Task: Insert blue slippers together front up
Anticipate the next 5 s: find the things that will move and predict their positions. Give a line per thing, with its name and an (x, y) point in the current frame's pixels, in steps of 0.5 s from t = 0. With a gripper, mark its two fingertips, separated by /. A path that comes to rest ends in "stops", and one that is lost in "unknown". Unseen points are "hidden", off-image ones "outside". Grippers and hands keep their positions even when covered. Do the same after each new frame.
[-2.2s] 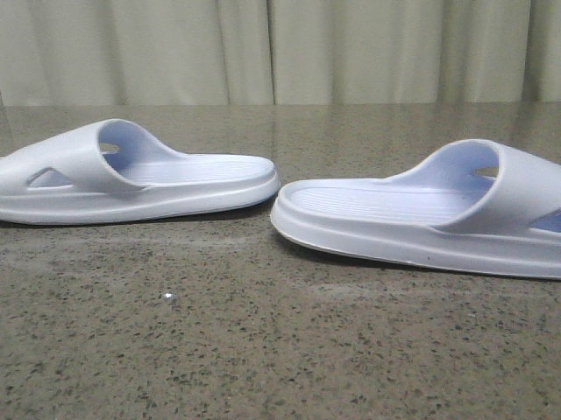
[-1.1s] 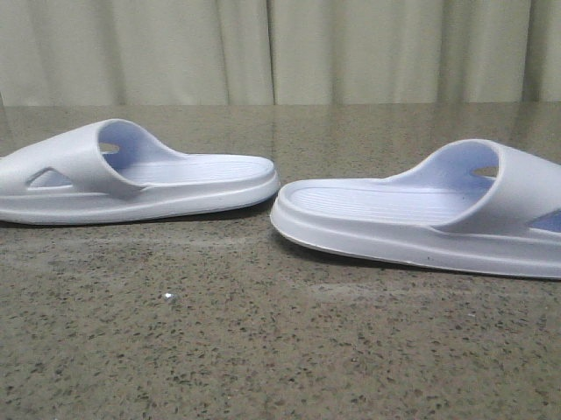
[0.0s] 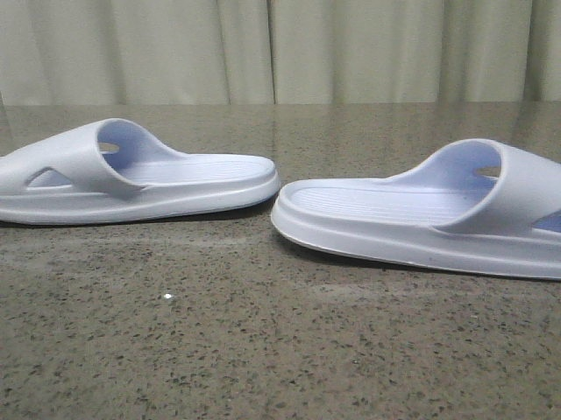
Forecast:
light blue slipper: (128, 178) (128, 178) (128, 178) (128, 178) (128, 178) (128, 178) (128, 178) (128, 178) (134, 176) (146, 167) (157, 134)
left gripper: outside outside outside outside outside outside (4, 130)/(0, 206) (22, 123)/(0, 206) (35, 144)/(7, 208) (16, 171)/(10, 203) (32, 108)/(22, 137)

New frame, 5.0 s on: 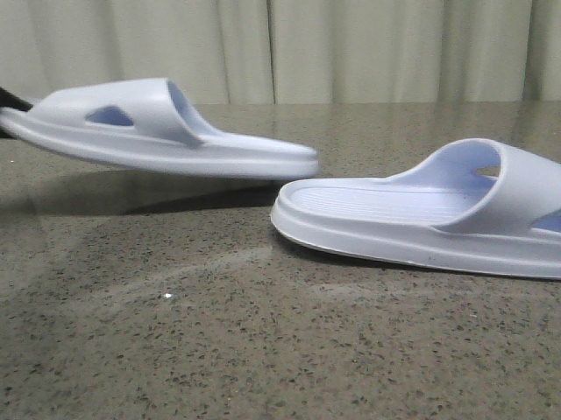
light blue slipper: (157, 134) (188, 3) (195, 1) (201, 0) (204, 0) (205, 0) (205, 0) (205, 0) (207, 0) (219, 0) (246, 0)
light blue slipper: (441, 215) (441, 215) (441, 215) (441, 215) (440, 215) (437, 215) (434, 211) (449, 182) (473, 144) hidden hidden
left gripper: (32, 108)/(22, 137) (48, 0)/(39, 19) (52, 0)/(43, 15) (55, 0)/(46, 12) (56, 0)/(48, 9) (57, 0)/(49, 7) (58, 0)/(49, 6) (58, 0)/(49, 6) (59, 0)/(50, 7) (60, 0)/(51, 8) outside

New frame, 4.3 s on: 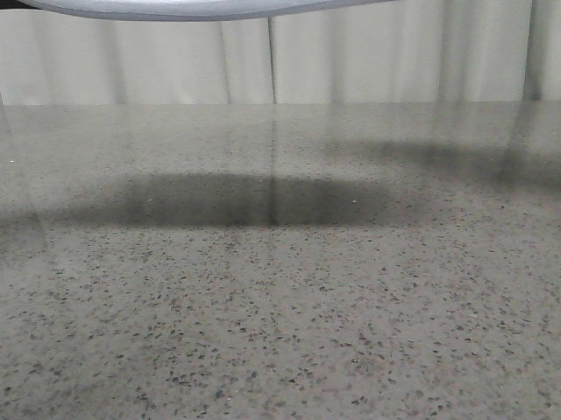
light blue slipper: (209, 0) (235, 0) (262, 0) (302, 0) (302, 4) (285, 10) (263, 18) (245, 24) (263, 18) (294, 0) (259, 24)
light blue slipper: hidden hidden hidden hidden hidden hidden (390, 0) (377, 2) (381, 0) hidden hidden

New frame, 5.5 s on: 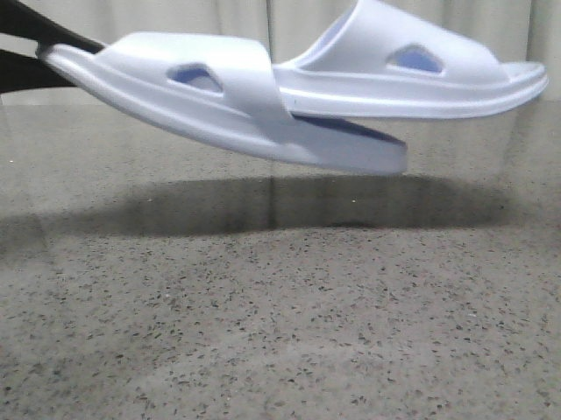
light blue slipper: (224, 104) (226, 125) (228, 145) (229, 160) (228, 167) (228, 171) (229, 175) stops
light blue slipper: (368, 72) (360, 91) (353, 110) (347, 124) (346, 132) (341, 135) (337, 137) stops
left gripper: (105, 49)/(91, 82) (110, 79)/(96, 110) (115, 108)/(101, 138) (120, 121)/(102, 158) (124, 108)/(97, 166) outside outside outside outside outside outside

